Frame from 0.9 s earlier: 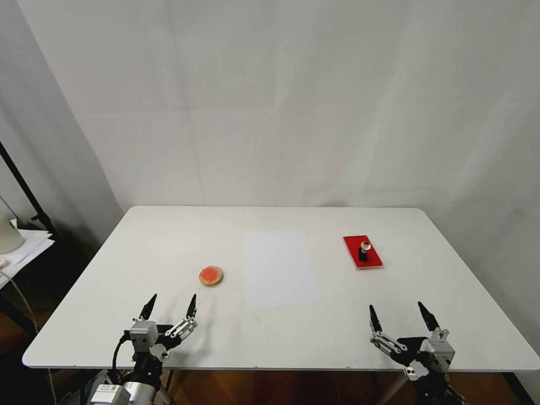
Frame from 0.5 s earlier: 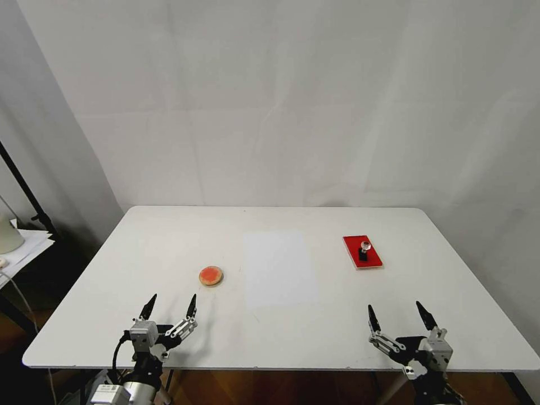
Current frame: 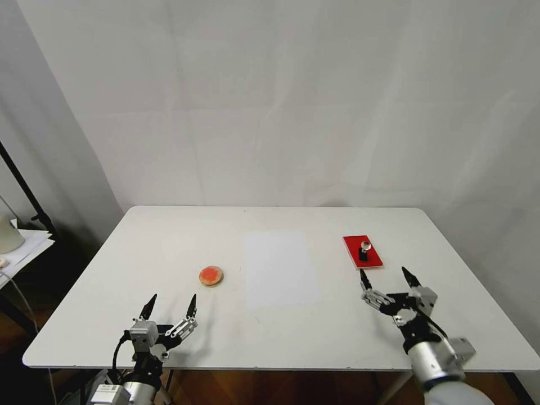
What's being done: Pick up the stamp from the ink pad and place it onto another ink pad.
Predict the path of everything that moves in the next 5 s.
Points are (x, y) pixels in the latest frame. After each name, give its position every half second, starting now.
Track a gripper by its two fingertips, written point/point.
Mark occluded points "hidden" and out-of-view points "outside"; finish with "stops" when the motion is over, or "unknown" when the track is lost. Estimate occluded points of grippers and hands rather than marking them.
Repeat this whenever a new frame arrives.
small black and silver stamp: (364, 251) (364, 251) (364, 251) (352, 249) (331, 246) (310, 242) (290, 256) (264, 266) (231, 266) (204, 265) (206, 268)
right gripper: (361, 269)/(402, 267) (356, 259)/(389, 257) (351, 249)/(376, 248) (338, 244)/(356, 243) (320, 240)/(333, 239) (301, 237)/(309, 236) (282, 252)/(289, 250) (257, 263)/(264, 261) (223, 263)/(229, 260) (195, 263)/(202, 260) (197, 266)/(203, 263)

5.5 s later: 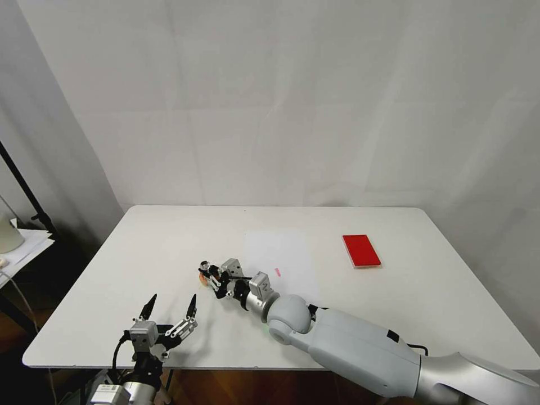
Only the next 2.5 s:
right gripper: (198, 269)/(205, 266) (193, 273)/(212, 259) (206, 284)/(235, 255) (322, 252)/(365, 240) (360, 304)/(408, 299) (360, 306)/(408, 301)

